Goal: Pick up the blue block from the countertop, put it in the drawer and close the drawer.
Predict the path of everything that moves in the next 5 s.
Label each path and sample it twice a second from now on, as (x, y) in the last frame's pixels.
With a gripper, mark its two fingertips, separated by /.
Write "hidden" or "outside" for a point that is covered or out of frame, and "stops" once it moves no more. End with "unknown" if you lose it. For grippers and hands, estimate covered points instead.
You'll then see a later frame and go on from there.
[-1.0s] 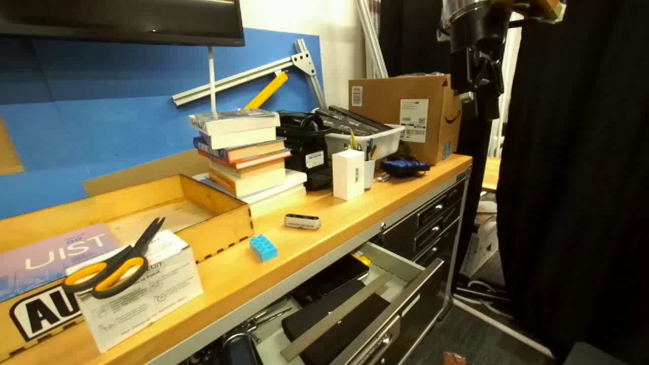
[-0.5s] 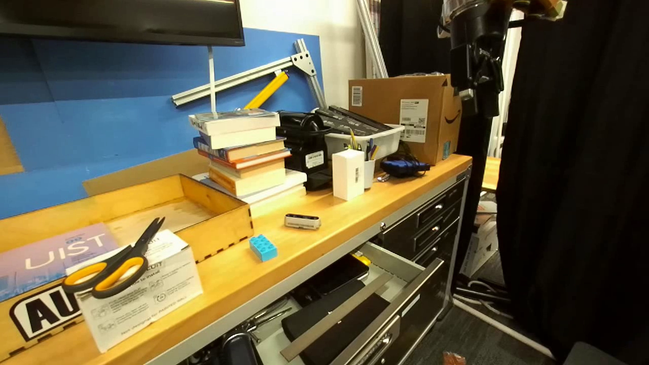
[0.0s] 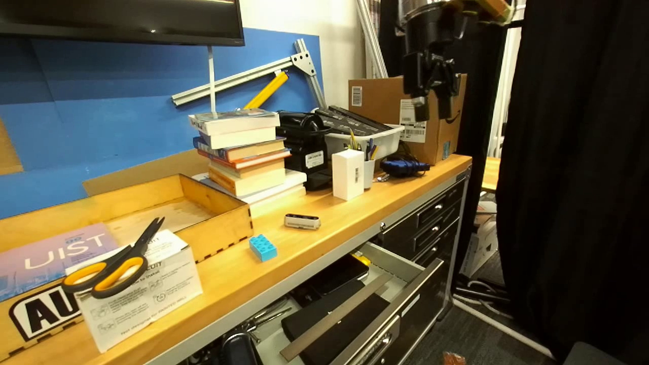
blue toy block: (264, 247) (264, 247) (264, 247) (264, 247) (272, 244) (279, 241) (291, 241) (327, 260) (363, 278) (380, 296) (368, 309)
gripper: (448, 119)/(427, 122) (354, 158)/(330, 169) (311, 205)/(281, 222) (281, 230)/(243, 254) (276, 238)/(240, 262) (276, 240)/(255, 253) (302, 233)/(290, 241) (367, 233)/(355, 240) (397, 279)/(387, 290) (381, 288)/(371, 300) (377, 278)/(358, 301)

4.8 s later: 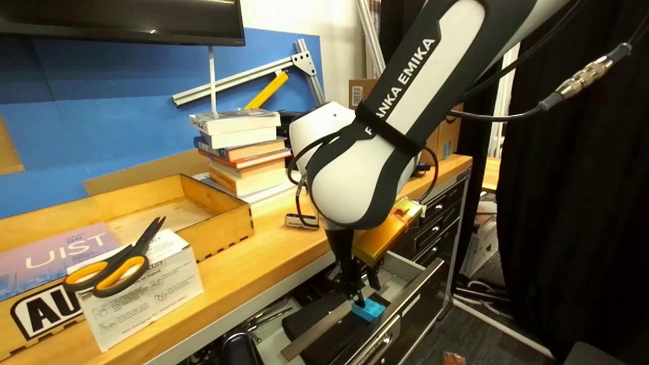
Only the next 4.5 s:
blue toy block: (368, 309) (369, 308) (369, 308) (369, 308) (369, 308) (359, 302) (347, 294) hidden hidden hidden
black metal drawer with grey interior: (318, 320) (318, 320) (318, 320) (318, 320) (318, 320) (309, 314) (288, 302) (259, 288) stops
gripper: (375, 289)/(361, 304) (385, 240)/(360, 266) (426, 224)/(403, 247) (438, 247)/(416, 274) (429, 272)/(404, 297) (432, 295)/(408, 322) (397, 292)/(368, 313) (362, 286)/(330, 300) (364, 293)/(331, 308) (399, 302)/(364, 324)

